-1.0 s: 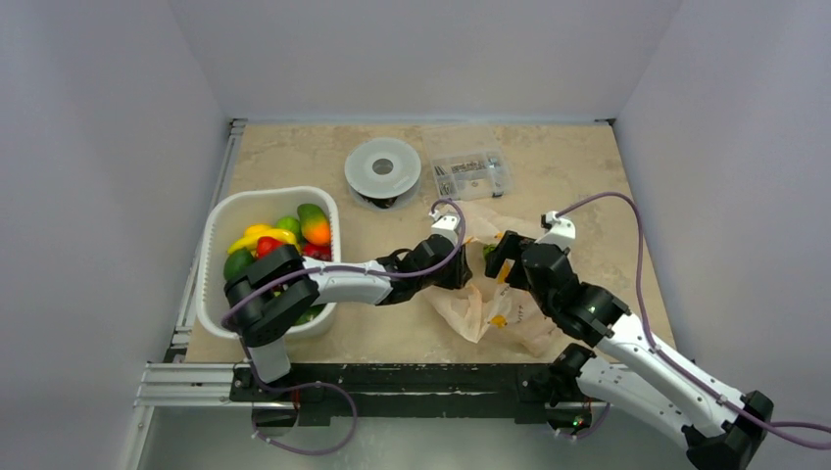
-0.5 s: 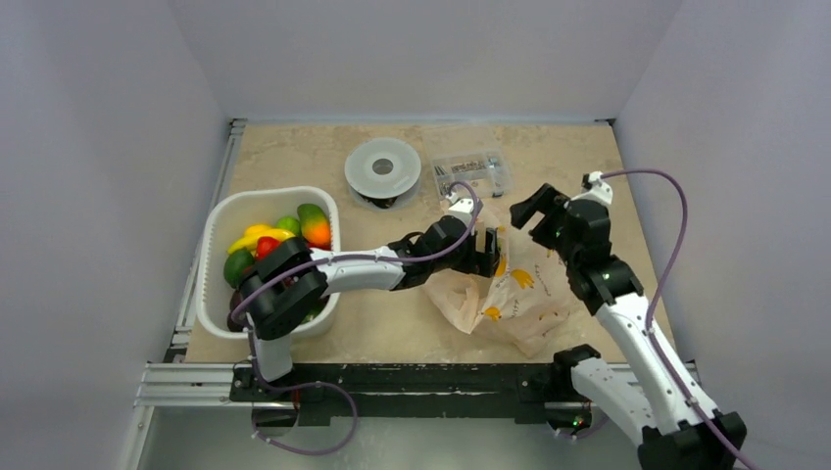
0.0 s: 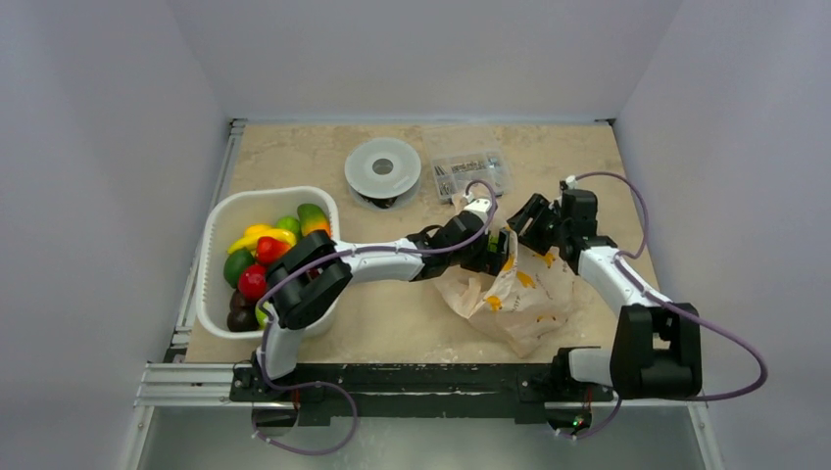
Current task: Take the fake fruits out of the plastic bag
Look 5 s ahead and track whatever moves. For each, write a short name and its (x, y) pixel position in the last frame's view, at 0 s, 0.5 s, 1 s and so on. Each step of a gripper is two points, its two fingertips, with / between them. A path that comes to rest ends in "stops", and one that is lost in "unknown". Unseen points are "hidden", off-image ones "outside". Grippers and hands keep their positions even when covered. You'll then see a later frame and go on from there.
peach plastic bag with banana print: (508, 287) (507, 288) (503, 286) (511, 279) (525, 268) (532, 262) stops
small green striped fake watermelon: (492, 247) (484, 269) (475, 269) (455, 255) (361, 229) hidden (295, 221) (288, 218) (267, 217) (251, 214) (251, 214)
robot's left gripper: (478, 256)/(510, 266) (484, 263)/(511, 271) (464, 259)/(491, 267) (451, 250)/(478, 259) (354, 221)/(388, 229) (273, 248)/(310, 244) (265, 233)/(299, 223) (258, 214)/(295, 200) (248, 210)/(291, 192) (258, 208)/(299, 201) (244, 222)/(284, 225)
robot's right gripper: (501, 226)/(516, 238) (495, 235)/(506, 247) (506, 241)/(516, 250) (515, 245)/(525, 253) (541, 227)/(554, 236) (530, 179)/(556, 189) (468, 211)/(497, 207) (451, 224)/(478, 217) (468, 214)/(504, 207) (552, 194)/(598, 197) (602, 199)/(649, 210)

